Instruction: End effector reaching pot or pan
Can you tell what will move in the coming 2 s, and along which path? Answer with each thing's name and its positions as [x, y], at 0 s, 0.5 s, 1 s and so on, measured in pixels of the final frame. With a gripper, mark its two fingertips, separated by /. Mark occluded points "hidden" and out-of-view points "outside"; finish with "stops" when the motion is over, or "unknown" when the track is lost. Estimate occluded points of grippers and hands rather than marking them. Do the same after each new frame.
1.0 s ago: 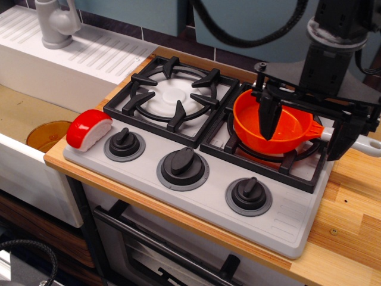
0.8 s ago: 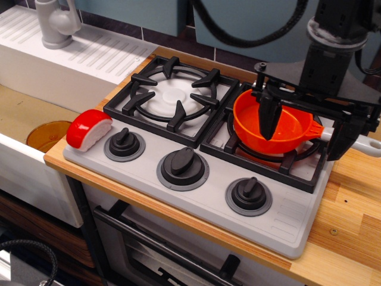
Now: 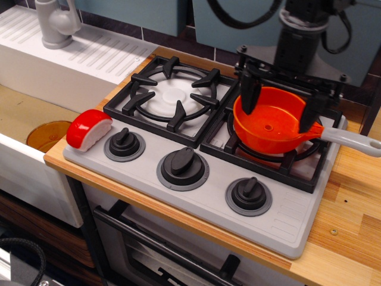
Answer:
black robot gripper: [248, 114]/[302, 133] [246, 95]/[297, 113] [238, 92]/[285, 110] [222, 121]/[267, 137] [223, 129]/[269, 141]

